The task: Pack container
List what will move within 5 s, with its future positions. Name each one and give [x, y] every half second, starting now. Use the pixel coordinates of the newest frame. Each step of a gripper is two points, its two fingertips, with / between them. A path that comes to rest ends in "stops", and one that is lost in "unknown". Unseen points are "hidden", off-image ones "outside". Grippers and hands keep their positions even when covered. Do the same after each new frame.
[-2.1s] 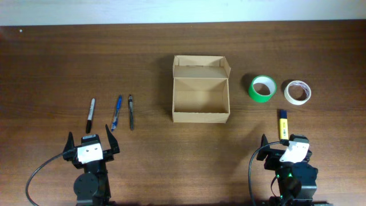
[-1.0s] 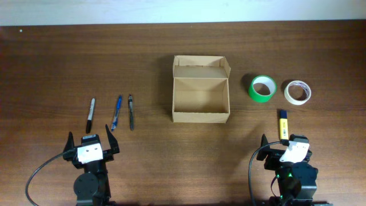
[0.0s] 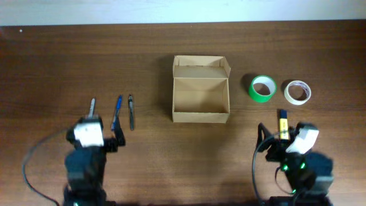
green tape roll: [262, 89] [262, 89] [262, 89] [262, 89] [262, 89] [260, 91] [228, 62] [202, 74] [192, 92] [186, 98] [185, 98]
robot's left gripper: [84, 120]/[116, 118] [85, 62]/[118, 62] [93, 67]/[123, 67] stops
robot's right gripper: [261, 125]/[288, 128] [273, 76]/[306, 79] [265, 74]/[287, 82] [268, 80]/[287, 90] [261, 92]/[277, 99] [268, 98]/[268, 99] [248, 56]/[249, 56] [206, 71]/[206, 70] [200, 89]/[200, 89] [193, 96]/[193, 95] [193, 95]/[197, 92]

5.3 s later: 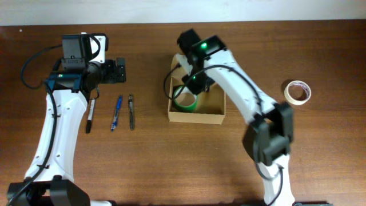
white tape roll: [297, 93] [297, 93] [297, 93] [297, 93] [300, 94] [264, 38] [197, 83] [184, 93] stops
robot's right gripper: [194, 90]/[202, 85] [323, 43]/[348, 49] [316, 87]/[331, 97] [303, 93]/[314, 100] [307, 102]/[307, 102] [267, 34]/[267, 34] [194, 80]/[194, 80] [192, 87]/[192, 87] [192, 92]/[198, 87] [212, 61]/[225, 52] [294, 89]/[311, 92]

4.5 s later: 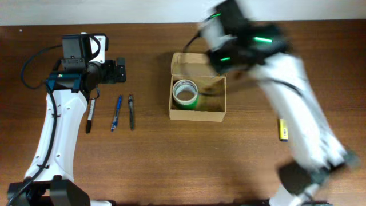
yellow highlighter: [283, 125] [283, 125] [283, 125] [284, 125] [285, 109] [242, 56] [198, 97] [196, 101] [197, 105] [198, 109] [196, 110]
robot's right gripper: [212, 61]/[225, 52] [294, 89]/[311, 92] [279, 119]/[296, 121] [278, 124]/[289, 125] [282, 120]/[283, 120] [236, 55]/[237, 54] [194, 96]/[194, 95] [192, 101]/[192, 100] [196, 109]/[196, 108] [196, 112]/[196, 108] [201, 83]/[206, 69]

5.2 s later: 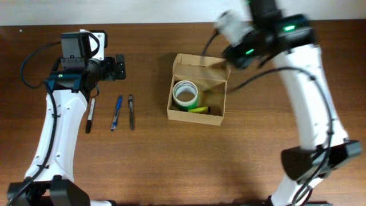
black and white marker: [90, 116] [90, 116] [90, 116] [90, 116] [90, 116] [90, 116] [90, 116] [95, 92] [102, 56] [202, 102] [199, 106]
robot's left gripper: [93, 63]/[123, 63] [95, 69]/[125, 69] [89, 91]/[114, 93] [80, 119]/[100, 121] [81, 116]/[100, 118] [85, 112]/[103, 113] [91, 114]/[93, 114] [96, 105]/[96, 105] [155, 46]/[155, 46] [206, 94]/[206, 94] [204, 105]/[204, 106]
robot's right gripper: [225, 58]/[238, 45] [327, 55]/[355, 65] [331, 56]/[357, 68] stops

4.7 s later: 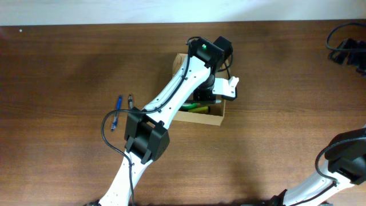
black and white marker: [202, 102] [198, 109] hidden hidden hidden hidden hidden hidden hidden hidden hidden
blue pen: [116, 113] [116, 113] [116, 113] [116, 113] [116, 113] [116, 113] [117, 113] [117, 113] [113, 109] [148, 99] [192, 88]
robot's left gripper: [206, 103]/[206, 103] [200, 112]/[200, 112] [200, 103]/[200, 115] [138, 44]/[153, 61] [93, 102]/[111, 104] [108, 114]/[120, 117] [110, 111]/[122, 114] [118, 112]/[120, 113] [118, 114]/[118, 114] [146, 36]/[146, 36] [195, 90]/[195, 90]

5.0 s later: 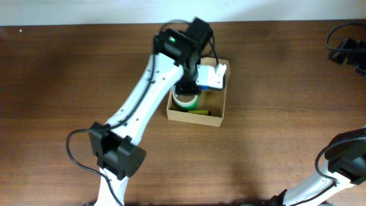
blue pen: [192, 88] [193, 110] hidden hidden hidden hidden hidden hidden hidden hidden hidden
dark gray pen: hidden [131, 112] [131, 112] [131, 112] [131, 112] [131, 112] [132, 112] [137, 85] hidden [194, 110] [193, 114]
robot's left gripper: [195, 90]/[195, 90] [198, 111]/[198, 111] [199, 111]/[198, 117] [186, 73]/[189, 89] [106, 79]/[122, 81] [125, 107]/[138, 106] [133, 111]/[136, 111] [135, 93]/[135, 93] [180, 80]/[180, 80] [197, 104]/[197, 105] [198, 115]/[197, 116]

